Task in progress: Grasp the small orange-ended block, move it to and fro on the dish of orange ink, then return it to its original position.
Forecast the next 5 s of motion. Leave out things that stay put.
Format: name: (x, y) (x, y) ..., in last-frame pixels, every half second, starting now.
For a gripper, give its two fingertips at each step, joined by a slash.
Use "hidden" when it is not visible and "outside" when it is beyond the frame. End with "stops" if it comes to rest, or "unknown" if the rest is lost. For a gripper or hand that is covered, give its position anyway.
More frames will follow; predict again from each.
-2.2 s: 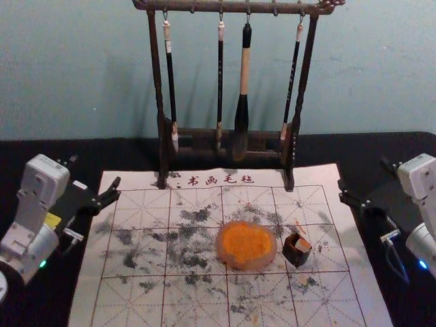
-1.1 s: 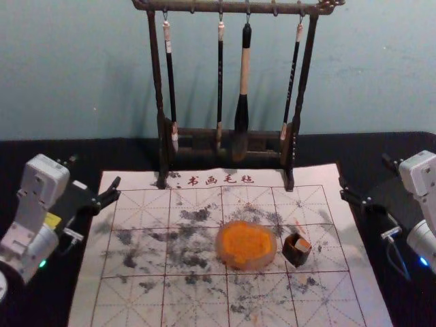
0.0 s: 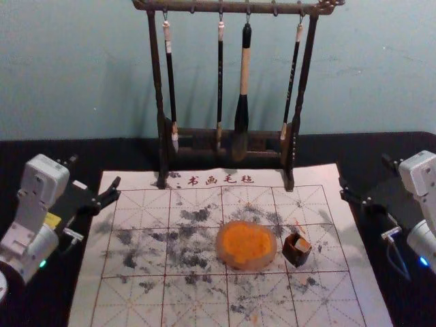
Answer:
robot's right gripper: (343, 177)/(383, 156) (343, 176)/(382, 154) (331, 188)/(369, 161) (305, 238)/(335, 201) (295, 263)/(321, 225) (290, 261)/(315, 224) (290, 258)/(315, 222) (291, 256)/(313, 224) (297, 247)/(307, 232) (303, 242)/(306, 238) (303, 242)/(306, 238)

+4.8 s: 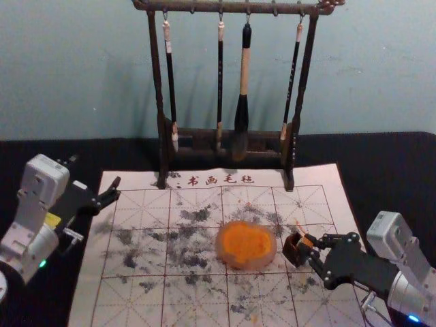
small orange-ended block: (300, 249) (303, 243) (306, 236) (298, 225) (287, 213) (270, 215) (251, 225) (245, 231) (241, 235) (249, 234) (256, 234)
robot's right gripper: (303, 242)/(306, 238) (305, 237)/(308, 233) (308, 230)/(311, 226) (314, 212)/(317, 208) (297, 203)/(300, 200) (267, 205)/(270, 202) (249, 221)/(251, 217) (239, 231)/(241, 226) (237, 229)/(239, 225) (246, 223)/(248, 219) (257, 223)/(259, 219)

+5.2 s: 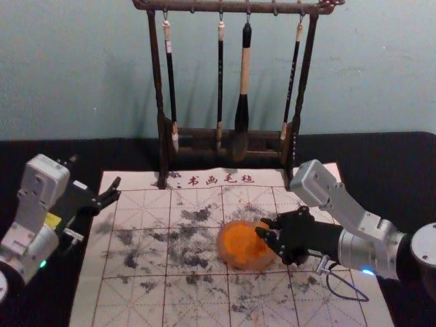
small orange-ended block: (259, 234) (253, 237) (248, 240) (242, 243) (240, 237) (240, 231) (251, 229) (259, 237) (252, 243) (242, 241) (241, 235)
robot's right gripper: (259, 227)/(261, 223) (257, 235)/(260, 231) (249, 236)/(251, 231) (240, 237)/(242, 233) (235, 234)/(237, 230) (239, 223)/(241, 219) (251, 222)/(253, 218) (261, 231)/(263, 227) (253, 237)/(255, 233) (240, 234)/(242, 230) (235, 231)/(237, 227)

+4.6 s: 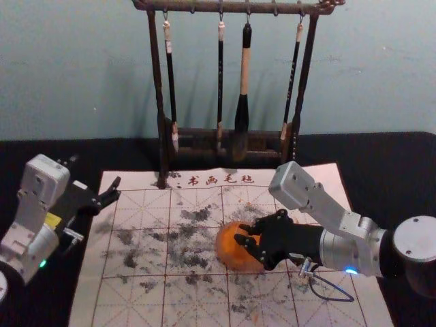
small orange-ended block: (240, 240) (241, 233) (247, 229) (255, 232) (254, 241) (245, 244) (240, 240) (243, 233) (248, 235) (259, 235) (278, 232)
robot's right gripper: (238, 234)/(240, 230) (236, 229)/(238, 225) (247, 220)/(249, 216) (258, 225)/(260, 221) (255, 237)/(257, 233) (243, 238)/(245, 234) (237, 235)/(239, 231) (242, 225)/(244, 221) (250, 227)/(252, 223) (252, 225)/(255, 221) (274, 206)/(277, 203)

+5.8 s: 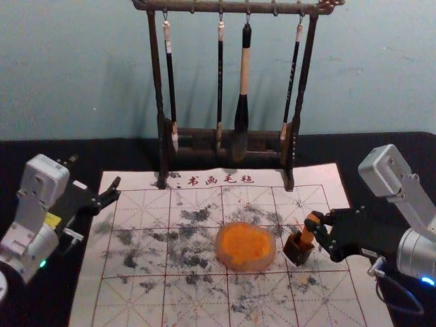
small orange-ended block: (309, 228) (306, 234) (300, 237) (296, 240) (294, 243) (294, 244) (297, 244) (304, 246) stops
robot's right gripper: (309, 219)/(313, 216) (308, 227)/(310, 223) (300, 230)/(303, 226) (295, 235)/(297, 231) (293, 238)/(296, 234) (293, 237)/(296, 234) (290, 239)/(297, 231) (283, 247)/(301, 223) (280, 253)/(306, 218) (281, 243)/(308, 209) (331, 184)/(372, 159)

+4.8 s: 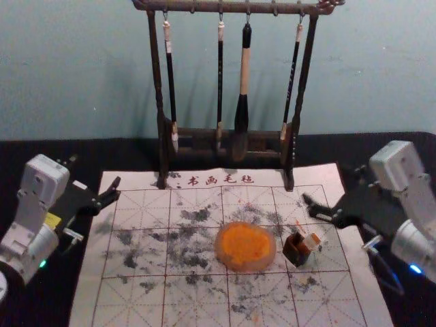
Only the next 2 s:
robot's right gripper: (305, 196)/(341, 167) (350, 207)/(392, 185) (353, 218)/(394, 199) stops

